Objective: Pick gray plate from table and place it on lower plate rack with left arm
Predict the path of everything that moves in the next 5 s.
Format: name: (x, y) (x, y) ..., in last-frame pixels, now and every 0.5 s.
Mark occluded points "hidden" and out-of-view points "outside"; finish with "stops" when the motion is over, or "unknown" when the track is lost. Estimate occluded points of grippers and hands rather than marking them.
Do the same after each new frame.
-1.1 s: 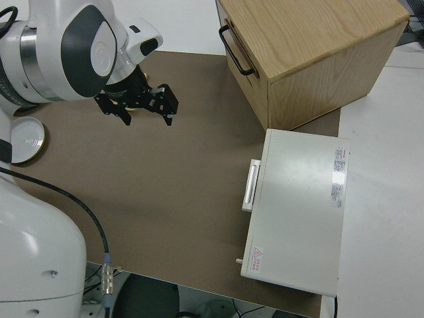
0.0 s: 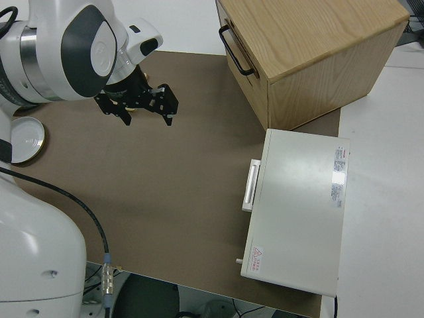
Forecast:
gray plate: (22, 140) (22, 140) (22, 140) (22, 140) (22, 140) (22, 140) (22, 140) (23, 140) (16, 138) (6, 135) hidden

